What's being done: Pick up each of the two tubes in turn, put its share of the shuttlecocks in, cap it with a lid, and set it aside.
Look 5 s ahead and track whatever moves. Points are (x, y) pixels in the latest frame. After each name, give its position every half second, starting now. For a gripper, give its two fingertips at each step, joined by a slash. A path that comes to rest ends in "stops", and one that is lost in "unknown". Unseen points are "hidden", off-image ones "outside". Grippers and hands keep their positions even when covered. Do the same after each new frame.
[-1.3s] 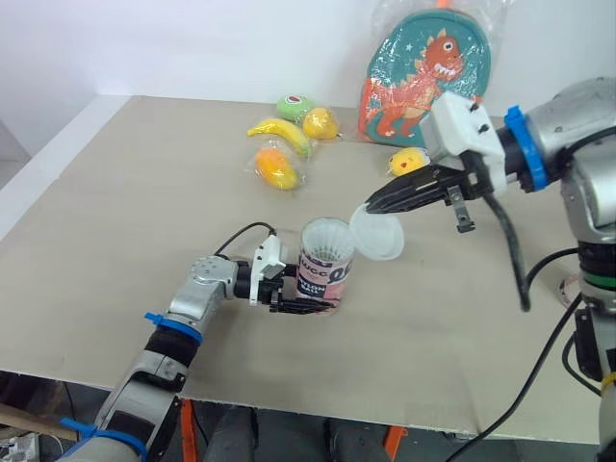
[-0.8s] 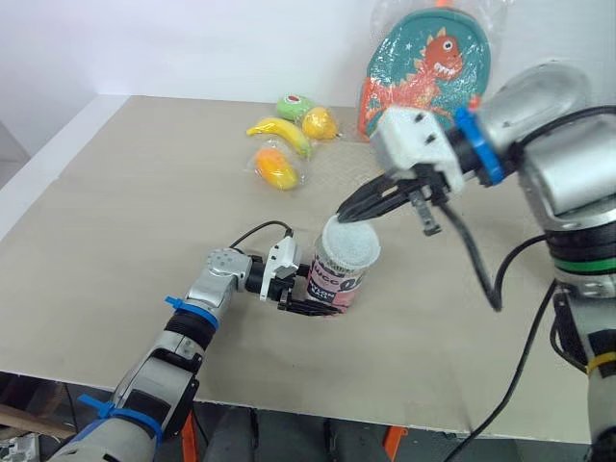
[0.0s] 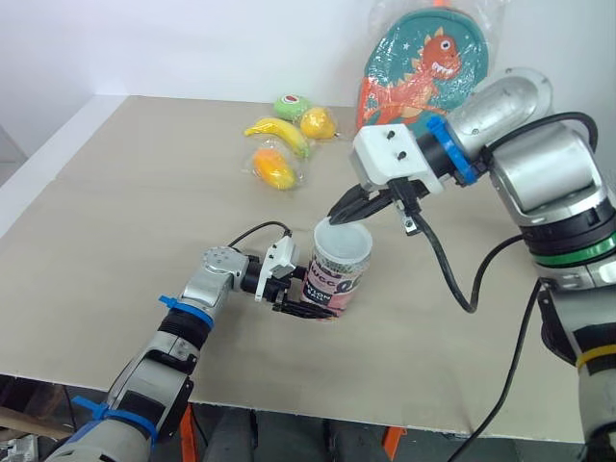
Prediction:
white round plastic lid: (344, 239) (342, 236) (340, 236) (342, 244) (347, 249) (343, 250) (334, 252) stops
right gripper: (330, 222)/(328, 216) (326, 220)/(324, 214) (322, 219)/(321, 213) (324, 227)/(322, 221) (330, 233)/(328, 227) (333, 241)/(324, 218) (327, 249)/(314, 213) (321, 253)/(308, 218) (320, 254)/(309, 224) (328, 238)/(326, 232) (329, 227)/(327, 217)

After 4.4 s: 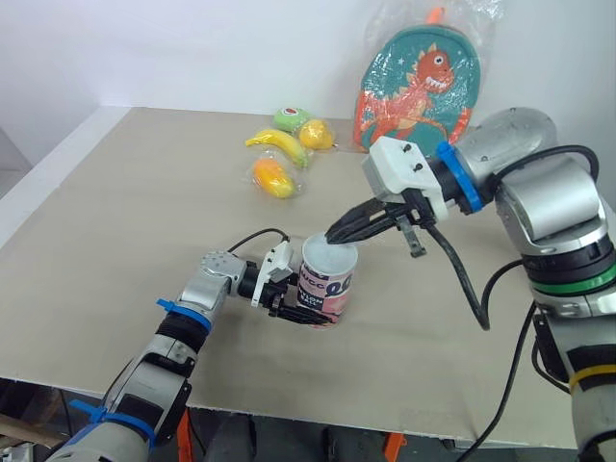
pink shuttlecock tube: (326, 280) (328, 280) (329, 280) (332, 280) (323, 275) (329, 276) (325, 275) (319, 274) (426, 256) (534, 238) (546, 251)
white round plastic lid: (330, 253) (331, 254) (332, 255) (336, 255) (328, 250) (335, 252) (330, 251) (321, 248) (446, 229) (571, 209) (581, 224)
left gripper: (333, 320)/(330, 288) (334, 321)/(331, 288) (335, 321)/(333, 288) (336, 324)/(337, 285) (308, 320)/(320, 280) (258, 289)/(255, 251) (258, 299)/(258, 253) (254, 306)/(255, 259) (296, 285)/(294, 240) (338, 264)/(333, 221) (349, 266)/(344, 223)
right gripper: (327, 241)/(325, 235) (329, 229)/(327, 220) (330, 218)/(329, 205) (366, 263)/(368, 195) (359, 301)/(368, 244) (357, 310)/(370, 269) (325, 311)/(339, 269) (303, 307)/(320, 267) (403, 277)/(420, 249) (502, 248)/(521, 232) (509, 259)/(535, 243)

